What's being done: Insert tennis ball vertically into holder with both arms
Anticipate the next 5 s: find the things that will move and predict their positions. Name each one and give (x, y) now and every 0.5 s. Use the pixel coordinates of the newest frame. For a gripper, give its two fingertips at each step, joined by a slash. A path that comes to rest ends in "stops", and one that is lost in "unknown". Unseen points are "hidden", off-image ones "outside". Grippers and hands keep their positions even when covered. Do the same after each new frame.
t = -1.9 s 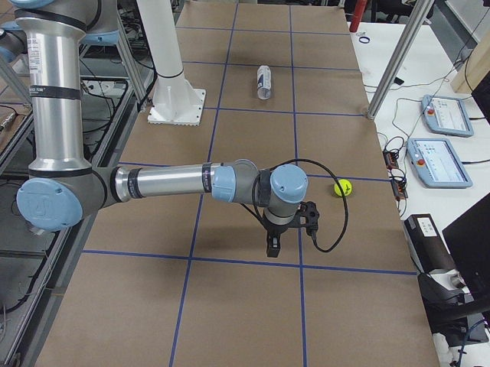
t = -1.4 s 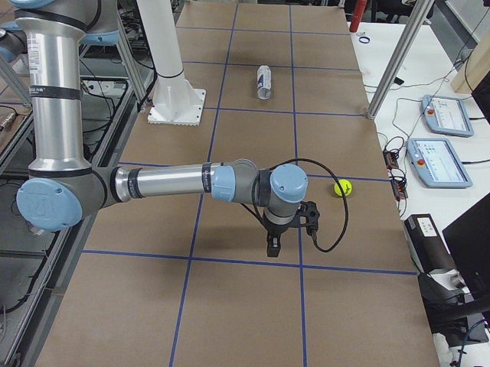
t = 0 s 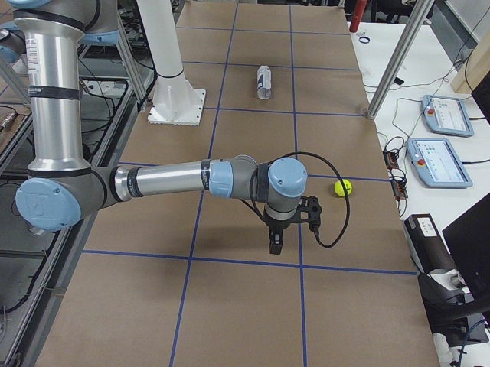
robot's left gripper: outside/(306, 5) (315, 19)/(303, 25) (303, 38)/(288, 42) (285, 62)/(268, 62) (281, 76)/(264, 76) (275, 85)/(258, 85) (274, 87)/(257, 87) (274, 88)/(258, 88) (270, 90)/(254, 90) stops

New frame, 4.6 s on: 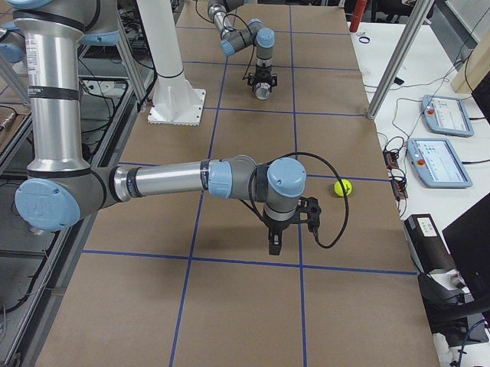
clear tennis ball can: (263, 82) (262, 82) (261, 82) (260, 82) (261, 80) (263, 80) (269, 82) (275, 83) (277, 81) stops
robot's left gripper: (269, 92)/(253, 91) (270, 92)/(254, 91) (268, 94)/(252, 93) (266, 95)/(251, 95) (266, 95)/(252, 94) (270, 88)/(256, 88) (278, 80)/(263, 82) (286, 80)/(271, 83) (292, 73)/(277, 75) (290, 64)/(276, 66) (291, 64)/(278, 66)

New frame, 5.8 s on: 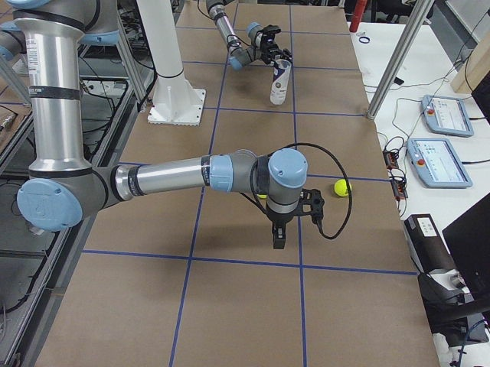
robot's left gripper: (291, 64)/(278, 67) (291, 65)/(278, 69) (291, 67)/(278, 70) (291, 67)/(278, 70) (291, 66)/(276, 70) (292, 65)/(277, 69) (294, 55)/(279, 59) (290, 50)/(274, 53) (283, 59)/(267, 60) (280, 64)/(265, 65) (283, 70)/(268, 71)

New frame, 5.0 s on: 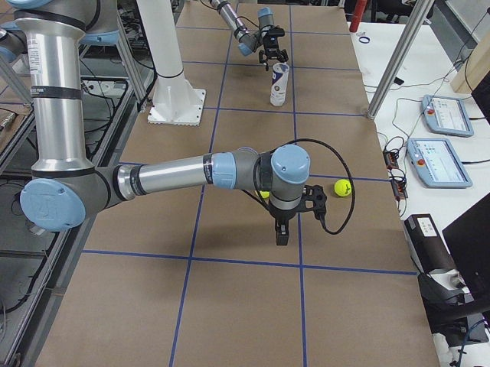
robot's left gripper: (283, 70)/(268, 71) (280, 74)/(264, 75) (281, 79)/(265, 79) stops
robot's right gripper: (279, 213)/(280, 241) (281, 209)/(283, 235) (288, 199)/(292, 225) (293, 183)/(301, 207) (289, 170)/(294, 193) (277, 167)/(281, 187) (268, 171)/(272, 190) (262, 176)/(267, 194) (262, 178)/(267, 196) (264, 179)/(269, 196) (264, 182)/(268, 196)

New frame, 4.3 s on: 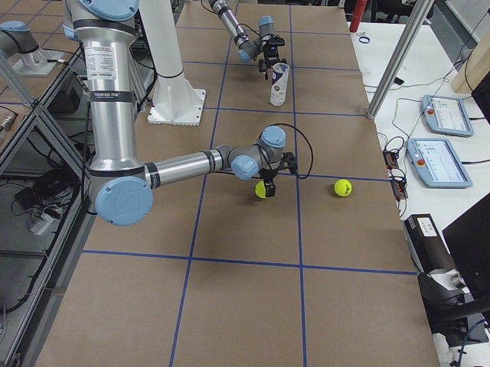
yellow tennis ball: (263, 190) (268, 185) (273, 180) (278, 172) (287, 152) (292, 134) (291, 122) (291, 121) (291, 119) stops
robot's right gripper: (263, 178)/(268, 196) (264, 180)/(269, 197) (269, 180)/(272, 192) (282, 164)/(286, 177) (292, 141)/(296, 155) (293, 126)/(298, 139) (292, 115)/(297, 128) (292, 112)/(297, 126) (293, 111)/(298, 124) stops

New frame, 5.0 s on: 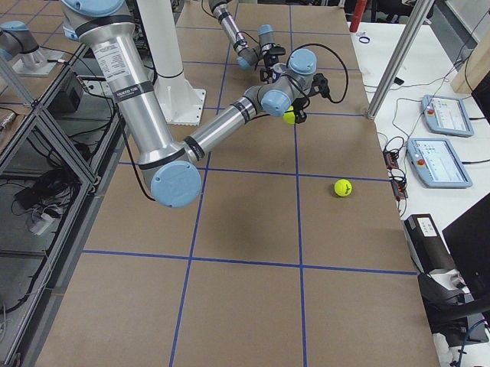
yellow tennis ball: (291, 115) (290, 110) (289, 105) (287, 98) (284, 87) (283, 75) (281, 62) stops
robot's right gripper: (292, 108)/(297, 121) (291, 107)/(297, 120) (291, 98)/(296, 111) (288, 90)/(294, 103) (284, 80)/(290, 93) (280, 63)/(285, 76) (281, 52)/(286, 64) (287, 49)/(291, 60) (288, 49)/(292, 60) (284, 51)/(289, 62) (283, 52)/(288, 63)

